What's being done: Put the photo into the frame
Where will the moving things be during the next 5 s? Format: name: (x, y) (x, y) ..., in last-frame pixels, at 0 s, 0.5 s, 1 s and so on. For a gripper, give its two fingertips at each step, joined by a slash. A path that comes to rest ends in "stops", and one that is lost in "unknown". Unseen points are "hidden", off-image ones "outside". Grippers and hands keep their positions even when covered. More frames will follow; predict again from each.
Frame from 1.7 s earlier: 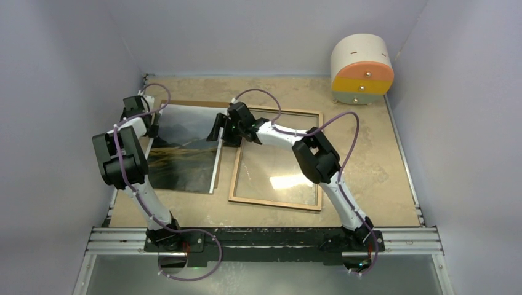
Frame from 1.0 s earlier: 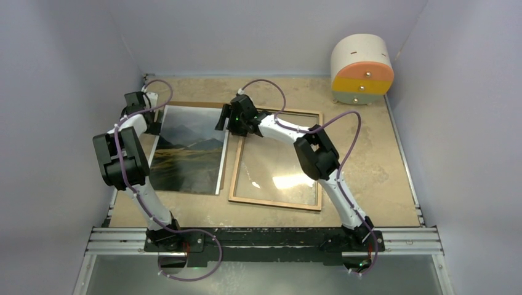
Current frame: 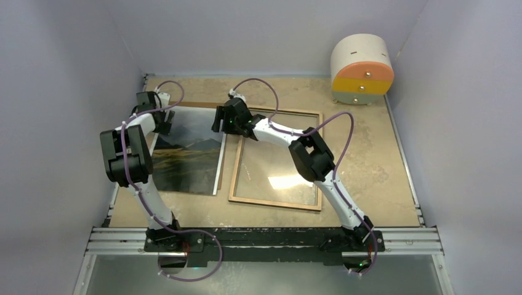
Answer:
robot's left gripper: (145, 127)/(165, 132) (147, 126)/(166, 131) (147, 126)/(166, 132) (148, 126)/(166, 132) (133, 109)/(154, 114) (140, 117)/(159, 122) (146, 116)/(165, 122) stops
robot's right gripper: (213, 129)/(227, 130) (212, 132)/(227, 132) (211, 136)/(226, 133) (205, 132)/(221, 129) (217, 125)/(233, 125) (219, 121)/(234, 122) (217, 118)/(232, 119) (216, 119)/(230, 120) (215, 118)/(229, 120) (213, 120)/(226, 119) (211, 123)/(224, 120)

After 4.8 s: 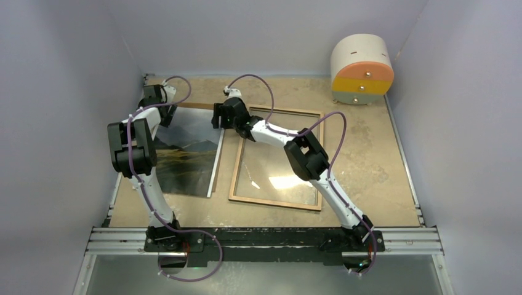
landscape photo print: (182, 151) (180, 151) (179, 152) (178, 152) (179, 153) (206, 129) (292, 96) (338, 124) (321, 158) (299, 163) (290, 160)
robot's left gripper: (147, 116)/(164, 123) (147, 116)/(163, 123) (148, 116)/(163, 123) (148, 118)/(164, 125) (147, 118)/(164, 125) (130, 103)/(155, 111) (135, 100)/(160, 106) (140, 109)/(164, 114) (141, 111)/(164, 116) stops
robot's right gripper: (212, 122)/(225, 120) (206, 125)/(220, 122) (217, 119)/(223, 120) (213, 116)/(218, 119) (216, 119)/(216, 119) (224, 105)/(224, 105) (333, 47)/(333, 47) (326, 65)/(326, 65) (278, 124)/(278, 124) (267, 123)/(267, 123) (273, 113)/(273, 113)

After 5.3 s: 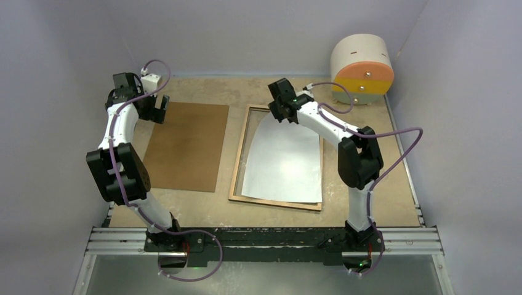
robot's left gripper: (140, 112)/(163, 119) (140, 113)/(164, 120) (140, 114)/(164, 120) (141, 114)/(164, 121) (141, 114)/(164, 121) (141, 114)/(164, 121) (141, 114)/(164, 121) (141, 115)/(164, 122) (133, 114)/(156, 121) (125, 128)/(145, 132) (131, 132)/(149, 135)
robot's right gripper: (273, 110)/(273, 110) (271, 114)/(271, 114) (267, 112)/(267, 112) (269, 116)/(269, 116) (274, 109)/(274, 109) (263, 113)/(263, 113) (262, 116)/(263, 116) (252, 109)/(271, 117) (228, 110)/(248, 116) (208, 138)/(229, 141) (209, 138)/(229, 143)

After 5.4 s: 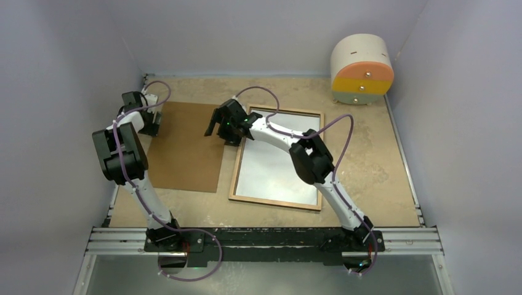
brown backing board: (187, 146) (189, 144) (195, 142) (211, 143) (212, 119) (207, 99) (205, 105) (203, 108) (217, 108) (219, 116) (215, 111)
robot's left gripper: (138, 131)/(155, 135) (142, 130)/(158, 136) (159, 129)/(173, 137) (181, 130)/(194, 139) (178, 92)/(195, 111) (189, 104)/(193, 134) (190, 111)/(193, 133) (189, 114)/(189, 115) (191, 106)/(191, 108) (193, 117)/(193, 119) (193, 116)/(193, 118)
robot's right gripper: (206, 136)/(224, 144) (210, 132)/(224, 144) (210, 121)/(220, 134) (234, 133)/(238, 139) (229, 108)/(229, 108) (236, 88)/(236, 88) (222, 100)/(222, 100) (225, 100)/(230, 118) (253, 109)/(267, 99) (240, 132)/(243, 106) (231, 124)/(232, 118)

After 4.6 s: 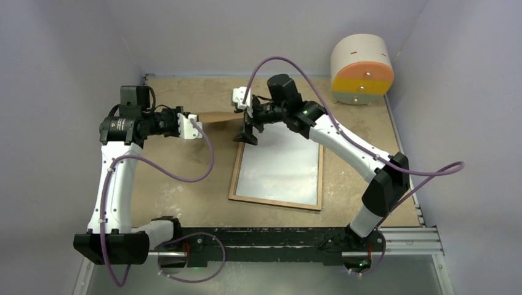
brown backing board: (219, 118) (214, 109) (210, 100) (221, 106) (246, 124) (271, 143) (279, 149) stops
robot's left gripper: (193, 118)/(193, 119) (192, 114)/(192, 116) (164, 45)/(187, 71) (121, 26)/(157, 41) (137, 72)/(164, 84) (180, 114)/(196, 126) (192, 120)/(206, 135) (196, 121)/(210, 136) (196, 124)/(209, 139) stops
robot's right gripper: (234, 137)/(235, 112) (231, 116)/(231, 116) (226, 104)/(226, 103) (236, 93)/(236, 93) (271, 103)/(271, 103) (299, 129)/(299, 129) (309, 137)/(309, 137) (308, 137)/(308, 137) (308, 134)/(308, 134) stops

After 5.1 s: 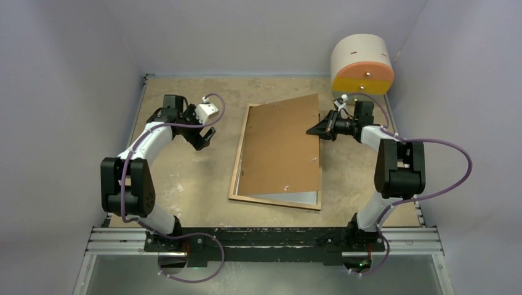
robot's left gripper: (196, 128)/(209, 144) (202, 129)/(214, 146) (203, 129)/(216, 147) (203, 132)/(215, 150) (203, 133)/(215, 150) (211, 138)/(223, 151) (229, 155)/(234, 161) (231, 157)/(236, 161) stops
robot's right gripper: (307, 132)/(307, 132) (307, 137)/(307, 137) (303, 140)/(309, 146) (299, 137)/(316, 146) (304, 135)/(324, 142) (287, 125)/(303, 132) (242, 168)/(253, 168) (238, 174)/(248, 174) (235, 174)/(243, 173) (233, 173)/(239, 173) (234, 173)/(239, 173)

